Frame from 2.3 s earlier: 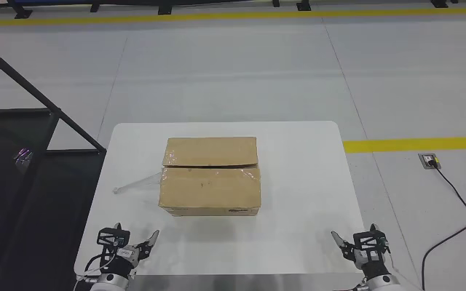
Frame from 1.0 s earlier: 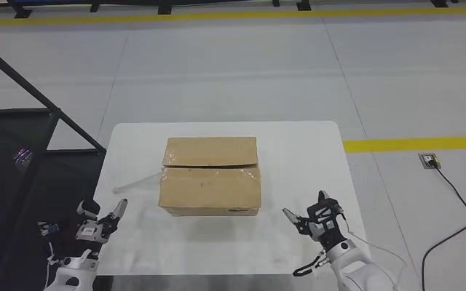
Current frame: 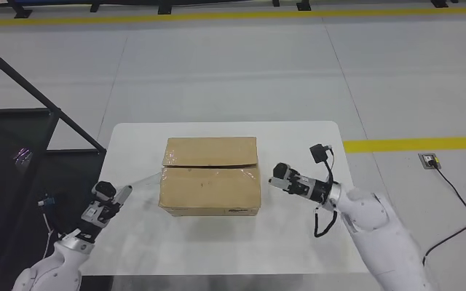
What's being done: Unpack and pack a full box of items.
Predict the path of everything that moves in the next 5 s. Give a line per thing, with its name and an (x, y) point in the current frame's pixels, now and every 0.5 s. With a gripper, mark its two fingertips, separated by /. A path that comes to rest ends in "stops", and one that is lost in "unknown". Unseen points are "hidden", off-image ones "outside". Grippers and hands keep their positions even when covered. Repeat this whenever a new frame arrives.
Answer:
robot's left gripper: (106, 184)/(131, 188) (114, 185)/(141, 190) (109, 184)/(135, 187) (127, 194)/(157, 213) (136, 205)/(166, 230) (137, 205)/(166, 229) (136, 205)/(167, 230) (137, 206)/(168, 231) (136, 210)/(167, 233) stops
robot's right gripper: (270, 183)/(275, 169) (255, 176)/(261, 167) (257, 193)/(249, 180) (254, 268)/(253, 234) (255, 213)/(247, 196) (261, 191)/(249, 186) (252, 156)/(243, 180) (246, 134)/(241, 161) (255, 95)/(250, 121) (253, 95)/(249, 120) (257, 93)/(253, 120)

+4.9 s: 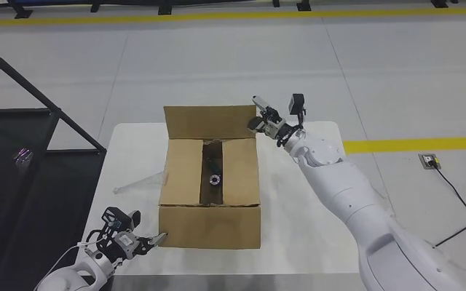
robot's left gripper: (136, 212)/(168, 235) (138, 212)/(170, 236) (137, 213)/(169, 237) (136, 209)/(169, 233) (103, 206)/(131, 222) (102, 203)/(131, 218) (110, 205)/(141, 220) (128, 205)/(163, 225) (127, 186)/(166, 196) (90, 192)/(135, 193) (94, 200)/(137, 199)
robot's right gripper: (255, 95)/(251, 122) (252, 90)/(252, 119) (250, 96)/(253, 125) (231, 92)/(233, 117) (198, 117)/(215, 137) (185, 151)/(210, 168) (179, 158)/(198, 177) (163, 155)/(181, 168) (141, 164)/(163, 170) (147, 152)/(166, 149) (168, 150)/(183, 144)

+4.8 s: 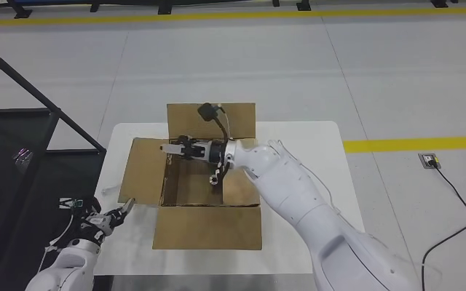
robot's left gripper: (91, 201)/(135, 200) (98, 201)/(141, 198) (98, 199)/(139, 195) (99, 193)/(141, 211) (168, 186)/(197, 199) (184, 191)/(210, 200) (214, 188)/(237, 183) (225, 184)/(243, 178) (222, 177)/(232, 171) (246, 168)/(261, 164) (271, 172)/(297, 164)
robot's right gripper: (162, 148)/(178, 144) (170, 162)/(185, 151) (182, 169)/(196, 158) (203, 173)/(218, 161) (254, 186)/(260, 168) (258, 191)/(261, 169) (299, 212)/(296, 185) (302, 217)/(299, 187) (299, 218)/(296, 187) (320, 228)/(313, 190) (341, 236)/(332, 198)

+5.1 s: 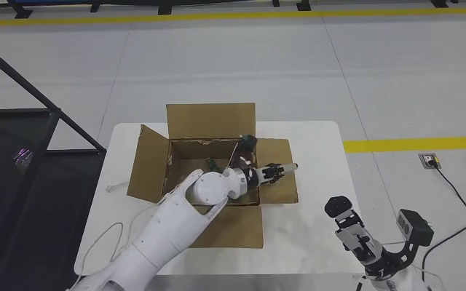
robot's left gripper: (271, 173)/(298, 165) (275, 168)/(302, 160) (203, 160)/(216, 152) (95, 186)/(84, 177) (90, 194)/(75, 185) (106, 191)/(96, 175) (113, 191)/(103, 172) (121, 192)/(115, 174) (118, 194)/(112, 175) (121, 194)/(116, 177) (123, 198)/(118, 180)
robot's right gripper: (341, 236)/(332, 198) (338, 228)/(337, 191) (275, 194)/(308, 162) (192, 185)/(228, 153) (191, 183)/(226, 156) (192, 187)/(224, 162) (198, 191)/(231, 173) (195, 187)/(229, 173) (195, 188)/(230, 174) (194, 188)/(228, 173) (203, 184)/(222, 176)

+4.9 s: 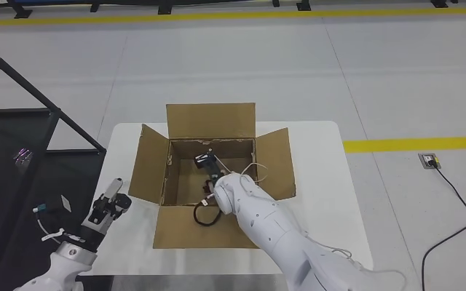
metal socket: hidden hidden hidden hidden (201, 164) hidden hidden hidden hidden (316, 183) (316, 183)
robot's left gripper: (123, 197)/(118, 180) (116, 199)/(110, 182) (111, 198)/(105, 181) (112, 193)/(105, 175) (112, 190)/(104, 171) (121, 191)/(116, 173) stops
robot's right gripper: (199, 187)/(224, 175) (208, 184)/(222, 177) (204, 180)/(211, 176) (180, 173)/(187, 167) (203, 168)/(213, 163) (300, 175)/(313, 174) (325, 171)/(335, 172) (317, 176)/(325, 178) (313, 180)/(321, 182) (305, 180)/(330, 186) (277, 156)/(334, 142)

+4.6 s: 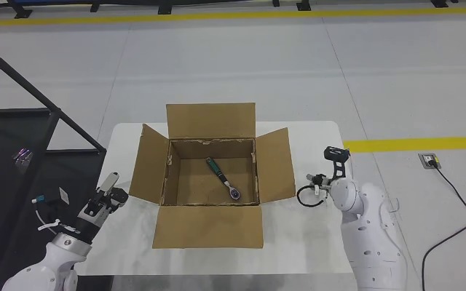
cardboard box: (210, 176) (210, 176) (210, 176) (210, 176) (210, 176) (210, 176) (205, 190) stops
green-handled ratchet wrench: (223, 178) (223, 178) (223, 178) (223, 178) (223, 178) (223, 178) (218, 191) stops
robot's left gripper: (120, 192)/(114, 174) (120, 192)/(114, 174) (120, 192)/(114, 174) (111, 188)/(102, 169) (111, 188)/(102, 169) (110, 186)/(102, 167) (110, 186)/(101, 168) (108, 190)/(98, 172) (100, 195)/(88, 178) stops
robot's right gripper: (305, 176)/(336, 183) (250, 158)/(302, 134) (203, 185)/(230, 155) (205, 192)/(230, 175) (204, 193)/(231, 174) (195, 205)/(226, 181) (184, 223)/(217, 194) (200, 209)/(231, 182) (205, 207)/(232, 183) (210, 201)/(225, 190) (212, 203)/(226, 194)

